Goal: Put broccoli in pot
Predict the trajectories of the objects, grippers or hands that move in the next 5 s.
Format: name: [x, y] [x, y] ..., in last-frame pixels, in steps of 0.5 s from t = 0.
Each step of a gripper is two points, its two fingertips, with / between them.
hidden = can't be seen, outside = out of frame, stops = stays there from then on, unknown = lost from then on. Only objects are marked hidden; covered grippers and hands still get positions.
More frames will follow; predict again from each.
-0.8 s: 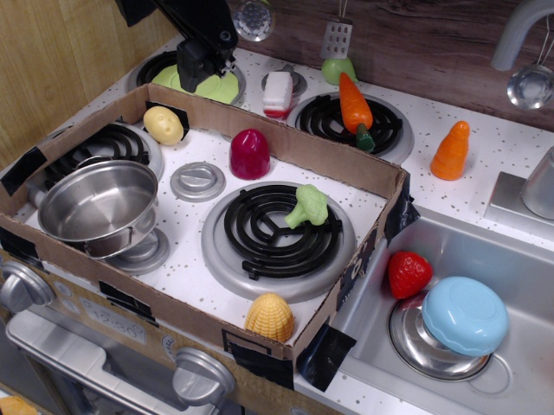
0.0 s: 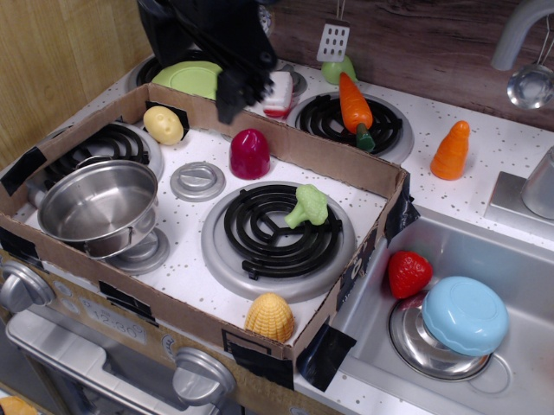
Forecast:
green toy broccoli: [308, 206] [308, 206] [308, 206] [308, 206] [308, 206] [308, 205] [302, 206] [291, 209] [283, 214] [239, 181] [171, 170]
black robot gripper: [164, 64]/[225, 121] [210, 91]/[270, 142] [256, 118]/[315, 164] [279, 140]/[336, 182] [287, 157]/[339, 198] [280, 181]/[330, 219] [271, 192]/[321, 226] [269, 202]/[314, 231] [267, 213]/[304, 234] [221, 180]/[259, 204] [152, 169]/[193, 193]

